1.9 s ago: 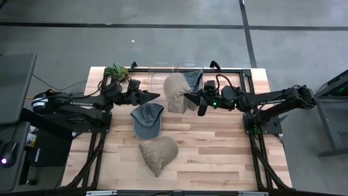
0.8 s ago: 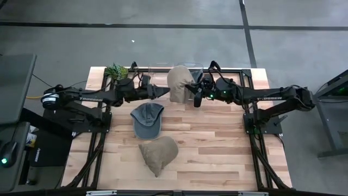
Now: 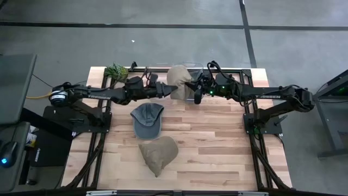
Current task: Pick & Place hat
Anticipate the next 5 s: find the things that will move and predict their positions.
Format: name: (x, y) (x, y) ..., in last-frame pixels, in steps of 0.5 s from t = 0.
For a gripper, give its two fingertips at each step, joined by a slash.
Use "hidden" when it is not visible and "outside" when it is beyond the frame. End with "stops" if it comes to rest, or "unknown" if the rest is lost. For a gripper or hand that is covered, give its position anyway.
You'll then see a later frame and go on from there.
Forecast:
beige baseball cap: (180, 83) (180, 84) (179, 84) (178, 85) (176, 83) (171, 83) (169, 86) (173, 84) (172, 84) (169, 84) (169, 85)
robot's left gripper: (177, 90)/(178, 88) (181, 89)/(183, 87) (182, 88)/(182, 88) (182, 88)/(182, 88) (181, 87)/(181, 87) (174, 87)/(174, 87) (172, 92)/(172, 92) (167, 92)/(167, 92) (161, 85)/(161, 85) stops
robot's right gripper: (185, 83)/(185, 83) (185, 85)/(185, 85) (185, 86)/(185, 86) (185, 88)/(185, 87) (193, 88)/(195, 83) (202, 88)/(204, 83) (199, 87)/(200, 83) (199, 84)/(200, 79) (197, 76)/(199, 73) (185, 72)/(188, 70) (180, 71)/(185, 70)

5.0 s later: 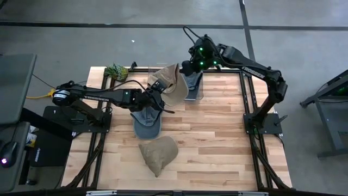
beige baseball cap: (169, 85) (170, 86) (170, 86) (170, 87) (170, 87) (170, 87) (173, 88) (175, 86) (172, 81) (160, 72) (161, 72)
robot's left gripper: (162, 85)/(162, 85) (163, 86)/(163, 86) (164, 87)/(164, 87) (163, 86)/(163, 86) (163, 86)/(163, 86) (163, 86)/(163, 86) (167, 88)/(167, 90) (163, 90)/(164, 98) (140, 85)/(147, 90) (128, 84)/(134, 84) (132, 89)/(136, 89)
robot's right gripper: (180, 72)/(185, 71) (179, 72)/(183, 70) (174, 74)/(181, 72) (172, 76)/(179, 74) (175, 76)/(177, 75) (176, 76)/(176, 76) (177, 77)/(177, 77) (179, 75)/(179, 75) (179, 70)/(179, 70) (170, 61)/(170, 61) (172, 66)/(173, 66)

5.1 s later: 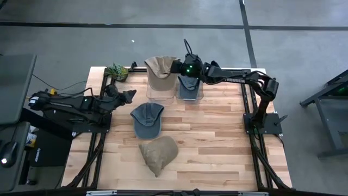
beige baseball cap: (162, 72) (161, 77) (160, 81) (160, 82) (160, 85) stops
robot's left gripper: (133, 90)/(136, 90) (133, 91)/(136, 90) (131, 89)/(134, 88) (131, 89)/(134, 89) (131, 89)/(134, 88) (131, 89)/(134, 88) (131, 89)/(134, 88) (131, 89)/(134, 88) (131, 90)/(134, 88) (133, 91)/(135, 89) (139, 106)/(141, 104)
robot's right gripper: (173, 66)/(173, 66) (171, 70)/(171, 70) (171, 73)/(171, 73) (171, 76)/(171, 76) (170, 79)/(170, 79) (168, 79)/(171, 80) (166, 79)/(171, 80) (168, 79)/(173, 79) (173, 75)/(178, 74) (177, 69)/(181, 67) (192, 97)/(194, 91)

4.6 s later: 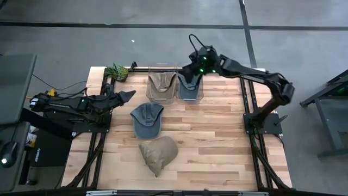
robot's left gripper: (134, 92)/(136, 91) (139, 108)/(141, 106) (139, 129)/(142, 126) (141, 148)/(143, 144) (140, 165)/(145, 161) (147, 166)/(152, 161) (147, 158)/(151, 155) (142, 154)/(146, 153) (137, 151)/(140, 152) (140, 151)/(141, 152) (142, 150)/(144, 151)
robot's right gripper: (179, 72)/(182, 68) (193, 103)/(195, 97) (196, 120)/(197, 114) (199, 124)/(200, 119) (198, 126)/(199, 120) (199, 129)/(199, 123) (199, 131)/(199, 125) (198, 132)/(198, 126) (194, 124)/(193, 118) (195, 111)/(195, 105) (195, 112)/(195, 105)

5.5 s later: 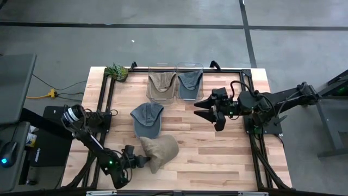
beige baseball cap: (160, 152) (161, 152) (162, 151) (168, 149) (169, 149) (169, 149) (169, 149) stops
robot's left gripper: (145, 157)/(149, 157) (150, 152)/(154, 152) (153, 151)/(155, 152) (155, 154)/(158, 156) (155, 153)/(158, 155) (156, 154)/(158, 155) (157, 155)/(157, 155) (157, 155)/(157, 155) (158, 157)/(158, 157) stops
robot's right gripper: (195, 112)/(194, 105) (195, 113)/(194, 106) (195, 114)/(194, 107) (195, 114)/(194, 107) (194, 116)/(194, 109) (194, 116)/(194, 109) (193, 120)/(193, 113) (183, 145)/(184, 138) (180, 148)/(179, 139) (174, 146)/(171, 138) (173, 152)/(169, 144)

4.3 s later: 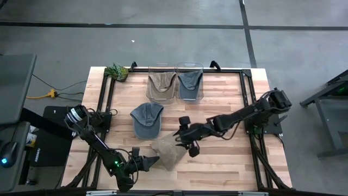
beige baseball cap: (170, 150) (170, 151) (171, 152) (171, 152) (171, 153) (170, 154) (169, 148) (168, 142) (174, 118) (179, 100) (180, 97)
robot's left gripper: (158, 158)/(158, 158) (159, 159)/(159, 159) (159, 160)/(159, 160) (159, 160)/(159, 160) (159, 160)/(159, 160) (159, 160)/(159, 160) (159, 159)/(160, 160) (154, 149)/(155, 151) (155, 140)/(156, 140) (164, 129)/(163, 125) (170, 119)/(168, 113)
robot's right gripper: (176, 145)/(173, 137) (173, 150)/(170, 142) (172, 153)/(168, 145) (171, 152)/(169, 148) (170, 150)/(170, 150) (170, 150)/(170, 149) (171, 147)/(171, 147) (169, 139)/(169, 139) (175, 110)/(175, 110) (183, 95)/(183, 95) (182, 94)/(182, 94)

